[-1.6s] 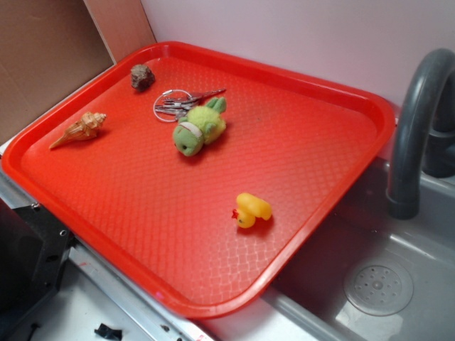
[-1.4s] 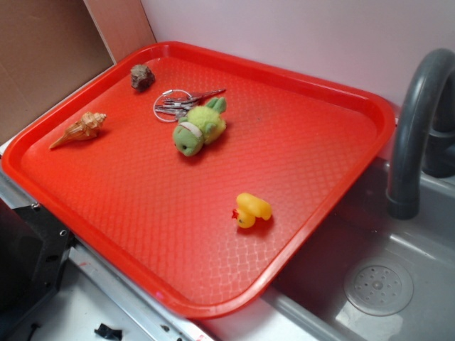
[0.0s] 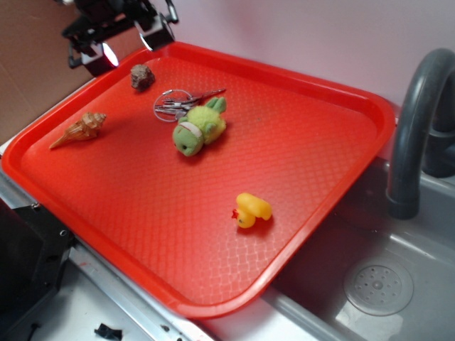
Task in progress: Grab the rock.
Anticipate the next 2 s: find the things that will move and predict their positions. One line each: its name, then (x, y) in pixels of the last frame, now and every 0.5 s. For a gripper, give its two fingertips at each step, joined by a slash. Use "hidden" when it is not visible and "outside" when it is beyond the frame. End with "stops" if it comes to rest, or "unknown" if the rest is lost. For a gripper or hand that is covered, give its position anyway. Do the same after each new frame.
brown rough rock: (142, 77) (143, 77) (144, 76) (138, 46) (131, 17)
robot's right gripper: (116, 60)/(161, 38) (131, 76)/(173, 60) (130, 82)/(170, 68) (134, 83)/(167, 72) (126, 35)/(163, 28)

